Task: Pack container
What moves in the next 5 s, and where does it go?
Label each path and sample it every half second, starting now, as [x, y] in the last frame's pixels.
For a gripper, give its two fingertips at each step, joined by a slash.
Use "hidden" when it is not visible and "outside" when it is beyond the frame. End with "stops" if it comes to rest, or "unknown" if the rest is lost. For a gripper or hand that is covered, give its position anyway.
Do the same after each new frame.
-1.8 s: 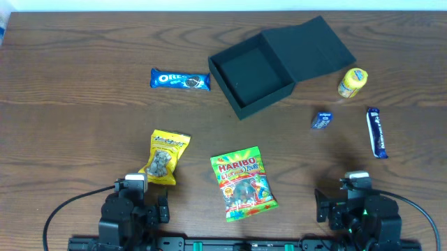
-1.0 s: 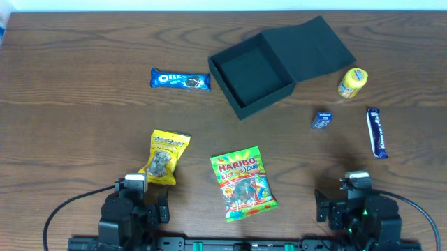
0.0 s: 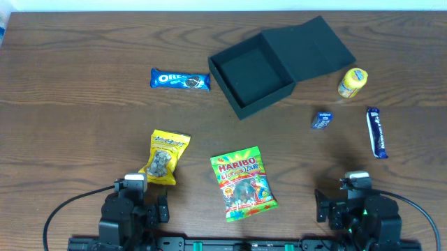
left gripper: [117, 191]/[166, 190] [117, 183]/[166, 181] [147, 171]/[197, 167] [178, 159]/[228, 153] [213, 172]/[260, 163] [220, 179]/[266, 168] [223, 181]/[267, 170] [228, 181]/[264, 172] [234, 180]/[261, 174] [240, 180]/[257, 176] [237, 180]/[253, 177]

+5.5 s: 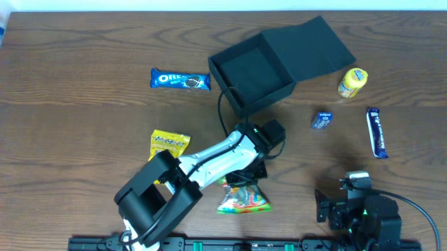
green Haribo candy bag: [244, 185] [237, 159] [230, 122] [241, 79] [247, 57] [250, 66] [251, 74] [252, 80] [258, 84] stops
left gripper: [234, 181]/[249, 178] [232, 153]/[246, 154] [228, 115]/[242, 120] [240, 72]/[251, 81] [247, 50]/[257, 61] [250, 59]/[260, 70] [251, 68]/[261, 79] [253, 73]/[263, 85] [258, 73]/[272, 91] [242, 74]/[272, 107] [255, 102]/[281, 137]

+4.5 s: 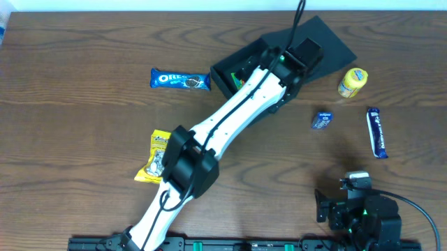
green Haribo candy bag: [258, 84] [258, 84] [258, 84] [258, 84] [258, 84] [258, 86] [260, 98] [264, 103] [269, 108] stops
dark box with hinged lid: [281, 68] [281, 68] [281, 68] [281, 68] [281, 68] [281, 69] [281, 77] [282, 82] [283, 87] stops
left gripper: [242, 74]/[272, 107] [255, 102]/[281, 137] [244, 100]/[272, 134] [242, 103]/[270, 138] [242, 103]/[270, 137] [244, 105]/[271, 137] [250, 122]/[288, 144] [235, 103]/[274, 126] [221, 84]/[260, 108] [207, 82]/[247, 102] [196, 85]/[237, 101]

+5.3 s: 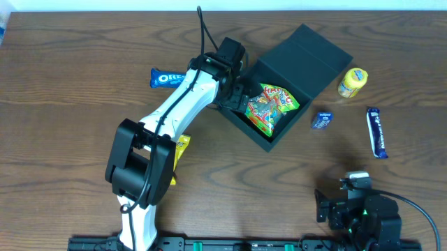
green Haribo candy bag: [270, 109] [273, 110] [274, 111] [274, 111] [274, 111] [274, 111] [274, 111] [281, 115] [287, 120] stops
dark box with hinged lid: [284, 88] [286, 88] [287, 89] [287, 89] [287, 89] [287, 89] [287, 89] [290, 92] [293, 95] stops
left gripper: [198, 91]/[241, 106] [202, 96]/[245, 108] [210, 106]/[256, 112] [206, 106]/[250, 117] [203, 86]/[245, 104] [206, 89]/[247, 107] [209, 93]/[248, 111] [216, 104]/[256, 118] [217, 109]/[259, 120] [210, 104]/[252, 116] [217, 86]/[257, 105]

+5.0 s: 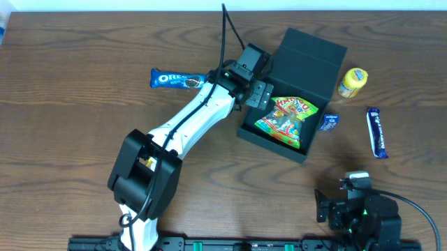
green Haribo candy bag: [286, 121] [286, 121] [280, 118] [268, 115] [257, 114] [259, 114] [267, 115] stops
dark box with hinged lid: [293, 96] [293, 96] [285, 93] [271, 89] [258, 88] [260, 88] [264, 89] stops
left gripper: [218, 85]/[257, 105] [220, 85]/[258, 105] [212, 84]/[253, 100] [201, 89]/[242, 100] [194, 102]/[235, 103] [207, 124]/[244, 102] [217, 128]/[254, 104] [212, 117]/[252, 96] [195, 125]/[237, 115] [171, 145]/[215, 152] [174, 119]/[216, 114]

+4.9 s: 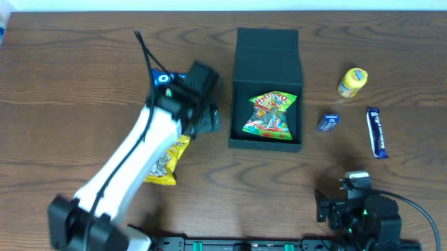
blue Oreo pack: [180, 80] [180, 80] [180, 80] [180, 80] [180, 81] [180, 84] [181, 85] [182, 83] [205, 83] [244, 111] [244, 114]
left gripper: [170, 124]/[215, 125] [186, 100]/[218, 67] [177, 97]/[191, 56] [180, 98]/[190, 58] [179, 99]/[188, 65] [179, 92]/[184, 76] [180, 93]/[186, 78] [180, 91]/[187, 76] [198, 87]/[213, 81] [236, 110]/[253, 113] [236, 114]/[253, 116]

